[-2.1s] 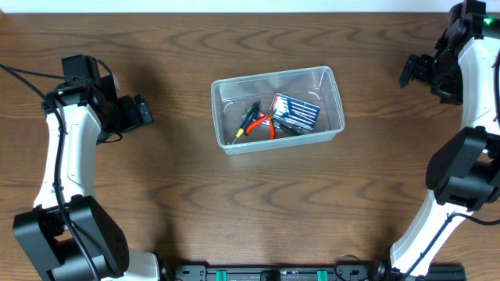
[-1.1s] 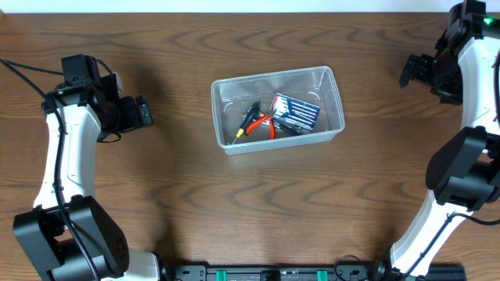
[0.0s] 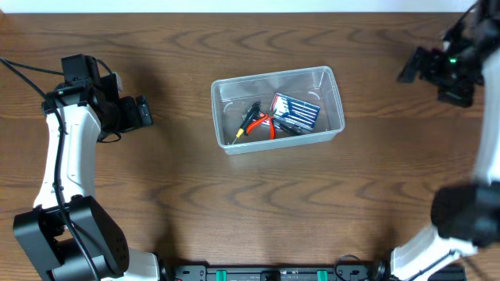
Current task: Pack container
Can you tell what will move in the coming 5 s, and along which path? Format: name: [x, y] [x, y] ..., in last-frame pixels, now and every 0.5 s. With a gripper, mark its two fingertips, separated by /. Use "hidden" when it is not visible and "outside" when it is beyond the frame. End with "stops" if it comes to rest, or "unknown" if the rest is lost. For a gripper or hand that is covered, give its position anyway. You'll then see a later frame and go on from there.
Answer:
robot's right gripper: [402, 77]/[441, 94] [419, 110]/[469, 125] [409, 176]/[462, 183] [402, 222]/[457, 219] [402, 228]/[459, 224] [408, 224]/[466, 224] [435, 188]/outside [403, 142]/[468, 127] [377, 137]/[433, 122] [377, 136]/[429, 128] [374, 144]/[424, 137]

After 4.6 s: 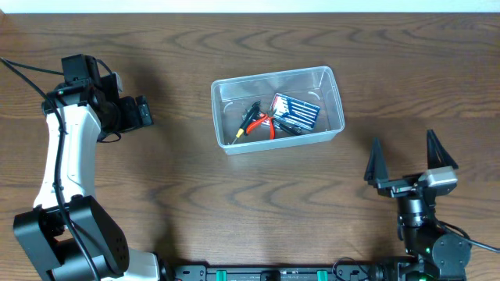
robot's left gripper: [114, 126]/[150, 116] [114, 126]/[150, 116] [114, 126]/[150, 116] [114, 126]/[150, 116] [114, 126]/[150, 116] [114, 126]/[150, 116] [114, 126]/[150, 116] [114, 126]/[150, 116] [112, 124]/[149, 115] [105, 103]/[152, 100] [110, 119]/[167, 130]
robot's right gripper: [376, 139]/[428, 131] [373, 145]/[423, 138] [372, 149]/[421, 142] [366, 151]/[412, 144] [356, 159]/[398, 153] stops

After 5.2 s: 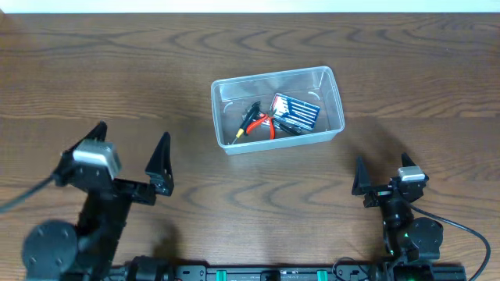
robot's left gripper: [108, 120]/[166, 131] [105, 142]/[159, 148] [104, 145]/[158, 151] [112, 145]/[160, 146] [124, 150]/[168, 149] [133, 158]/[174, 157] stops

